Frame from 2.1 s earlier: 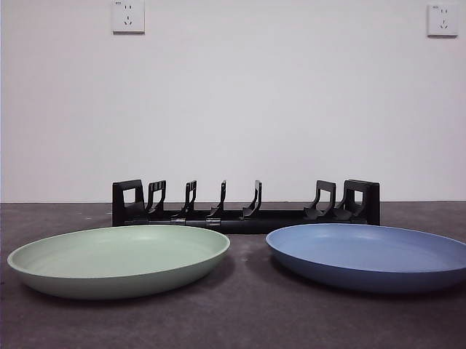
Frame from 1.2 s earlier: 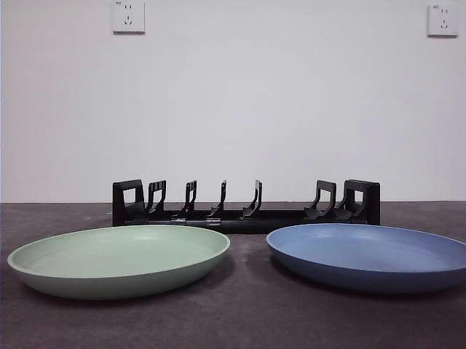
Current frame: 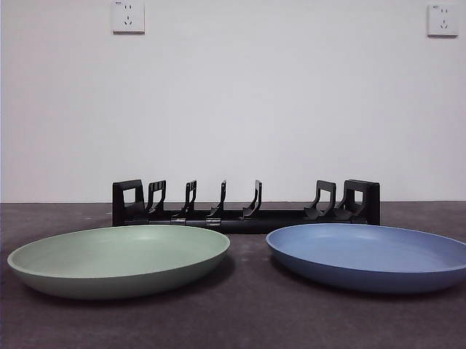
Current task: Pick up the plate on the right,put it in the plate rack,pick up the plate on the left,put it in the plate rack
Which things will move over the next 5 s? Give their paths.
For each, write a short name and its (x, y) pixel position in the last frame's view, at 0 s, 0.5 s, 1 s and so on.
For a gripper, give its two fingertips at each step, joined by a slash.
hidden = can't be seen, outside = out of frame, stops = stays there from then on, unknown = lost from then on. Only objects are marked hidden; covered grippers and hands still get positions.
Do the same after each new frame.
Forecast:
blue plate: (371, 257) (371, 257) (371, 257) (371, 257) (371, 257) (371, 257) (366, 225) (352, 66) (337, 29) (326, 34) (292, 42)
left gripper: outside outside outside outside outside outside (116, 24)/(105, 1) (199, 43)/(184, 9) (232, 63)/(207, 9) (249, 54)/(251, 23) (254, 50)/(252, 25)
right gripper: outside outside (425, 68)/(465, 81) (417, 172)/(465, 182) (410, 230)/(465, 239) (426, 251)/(462, 254) (437, 210)/(445, 212) (430, 62)/(438, 68) (412, 27)/(421, 35) (404, 18)/(411, 39) (388, 6)/(391, 47)

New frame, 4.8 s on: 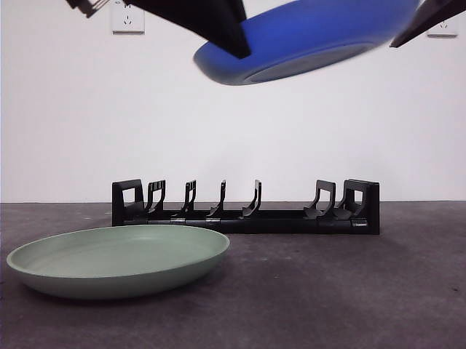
blue plate: (307, 35) (273, 49) (217, 33) (181, 78) (173, 140) (173, 158) (181, 167) stops
left gripper: (246, 55)/(246, 25) (264, 44)/(258, 25) outside (177, 78)/(178, 73) (179, 113)/(181, 108) (181, 136)/(184, 131) (181, 137)/(191, 132) outside outside outside outside
right gripper: (388, 6)/(391, 47) outside outside outside outside outside outside outside (234, 111)/(273, 141) (203, 204)/(244, 222) (193, 228)/(239, 241)

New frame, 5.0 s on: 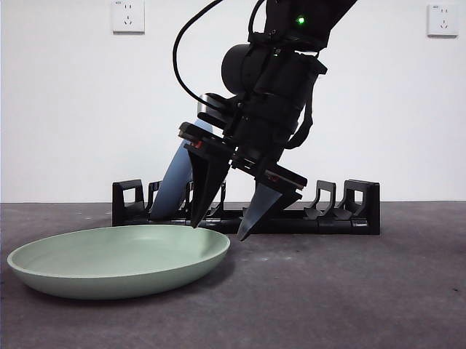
green plate: (119, 261) (119, 261) (119, 261) (118, 261) (117, 257) (196, 150) (284, 64) (300, 19) (304, 21) (321, 24) (313, 48)
left gripper: outside outside outside outside outside outside outside (222, 29)/(220, 2) (225, 29)/(224, 7) (256, 14)/(252, 2) (282, 3)/(279, 0)
right gripper: (194, 228)/(240, 241) (188, 227)/(234, 239) (195, 229)/(229, 239) (199, 245)/(230, 253) (215, 241)/(222, 240) (281, 135)/(290, 139) (368, 49)/(377, 55) (401, 9)/(410, 16) (404, 10)/(413, 18) (418, 10)/(427, 17) (412, 2)/(424, 17)

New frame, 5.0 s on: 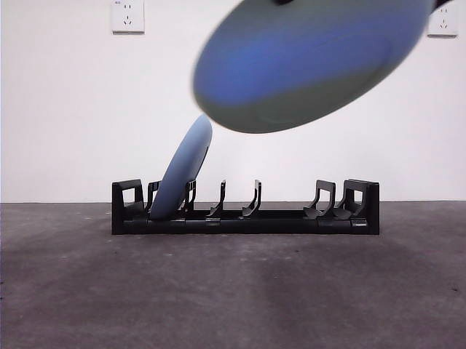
green plate: (313, 49) (289, 33) (275, 44) (271, 94) (259, 130) (251, 157) (251, 167) stops
left gripper: (283, 3)/(280, 0) outside outside (285, 63)/(287, 58) (275, 104)/(277, 99) (266, 135)/(269, 130) (259, 149)/(270, 143) (246, 108)/(266, 98) outside outside outside

